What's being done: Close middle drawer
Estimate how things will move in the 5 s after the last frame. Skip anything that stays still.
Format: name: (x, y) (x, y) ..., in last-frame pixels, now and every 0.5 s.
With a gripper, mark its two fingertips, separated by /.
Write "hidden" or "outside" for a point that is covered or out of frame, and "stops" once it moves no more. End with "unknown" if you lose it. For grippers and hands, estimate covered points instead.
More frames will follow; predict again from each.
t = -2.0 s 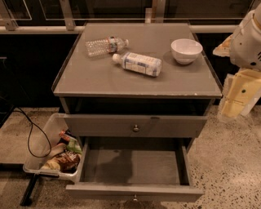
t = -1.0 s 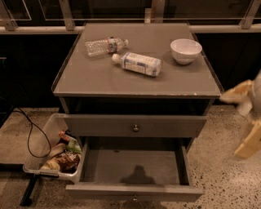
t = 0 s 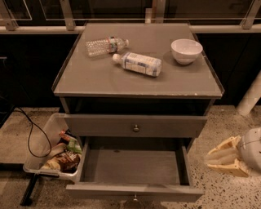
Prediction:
robot gripper with yellow fingers: (208, 154)/(207, 165) (192, 158)/(192, 167) (177, 163)/(177, 169) (169, 166)/(168, 170) (173, 164)/(172, 168) (175, 167)/(175, 171) (174, 181)/(173, 185) (172, 192)/(171, 196) (168, 195)/(166, 200) (166, 196)/(162, 203) (165, 197)/(162, 203)

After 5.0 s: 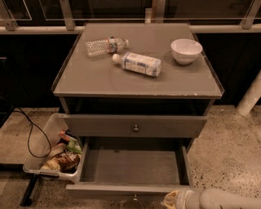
grey wooden drawer with metal knob: (135, 168) (135, 168) (135, 167) (135, 156) (135, 145) (135, 141) (135, 136) (135, 134) stops
robot gripper with yellow fingers: (165, 197)/(162, 203) (165, 197)/(162, 203) (166, 195)/(162, 207) (164, 182)/(160, 204) (153, 171)/(149, 190) (157, 160)/(156, 165) (169, 154)/(168, 157) (170, 152)/(169, 155) (170, 157)/(169, 160) (169, 162)/(169, 165) (171, 161)/(167, 171)

